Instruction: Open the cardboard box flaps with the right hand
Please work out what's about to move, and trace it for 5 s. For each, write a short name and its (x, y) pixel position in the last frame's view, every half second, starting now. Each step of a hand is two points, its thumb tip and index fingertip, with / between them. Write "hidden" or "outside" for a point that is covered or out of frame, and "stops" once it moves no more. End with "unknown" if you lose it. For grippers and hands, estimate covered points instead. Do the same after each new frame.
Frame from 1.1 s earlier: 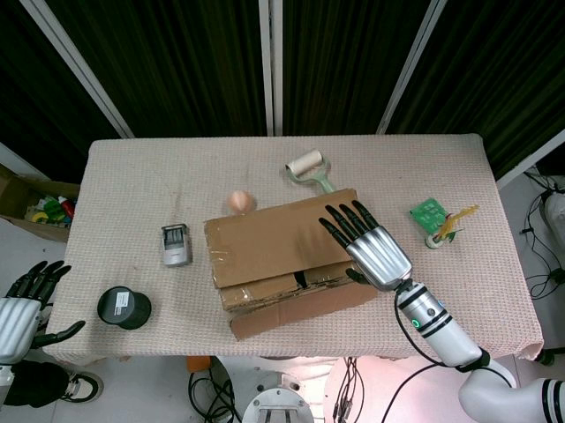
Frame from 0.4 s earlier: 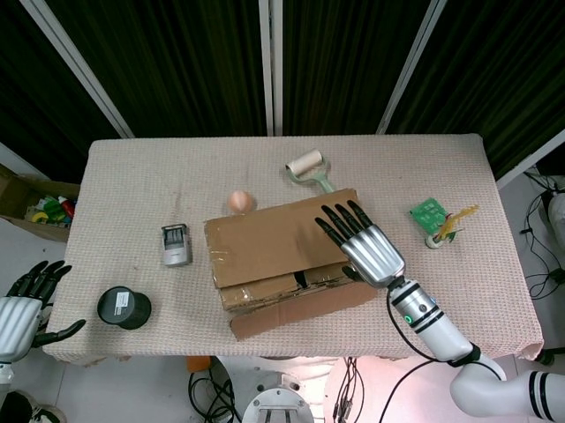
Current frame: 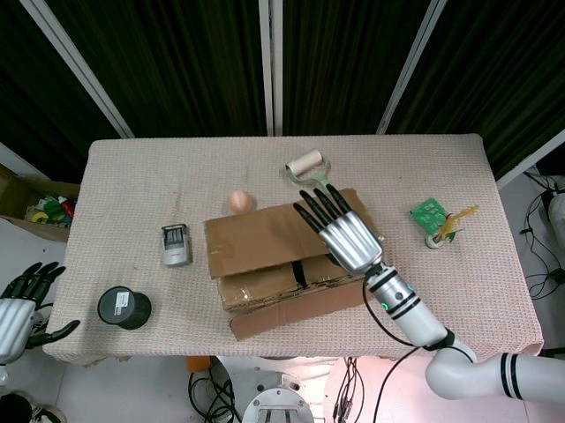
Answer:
brown cardboard box: (294, 257) (293, 254) (290, 238) (290, 243) (290, 243) (290, 243) (292, 243) (298, 240) stops
left robot hand: (79, 322)/(65, 268) (71, 314)/(56, 263) (65, 311)/(48, 260) (69, 313)/(50, 261) (75, 313)/(58, 262) (75, 313)/(59, 262) (74, 312)/(57, 262) (78, 312)/(61, 262) (82, 312)/(67, 262) (87, 311)/(72, 260) (88, 310)/(73, 259)
right robot hand: (322, 252)/(294, 204) (280, 204)/(256, 160) (267, 183)/(243, 137) (272, 195)/(242, 147) (289, 228)/(275, 205) (296, 246)/(284, 231) (301, 244)/(290, 228) (320, 225)/(309, 206) (359, 206)/(347, 187) (397, 193)/(377, 168) (393, 198)/(361, 159)

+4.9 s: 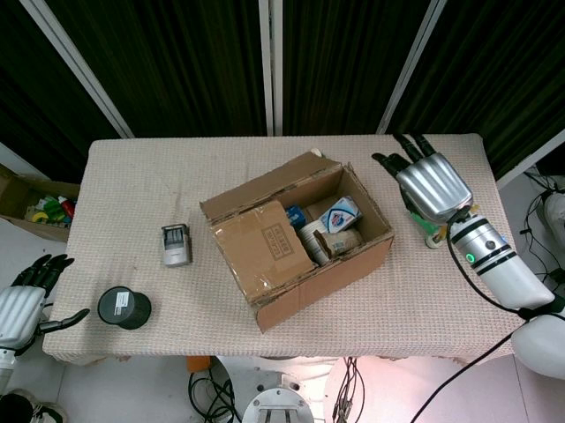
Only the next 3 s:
left robot hand: (89, 310)/(74, 259) (85, 310)/(70, 260) (78, 309)/(63, 260) stops
right robot hand: (404, 194)/(373, 156) (349, 213)/(316, 172) (313, 219)/(284, 179) (298, 227)/(269, 187) (282, 229)/(252, 186) (251, 242)/(218, 192) (200, 279)/(166, 223)

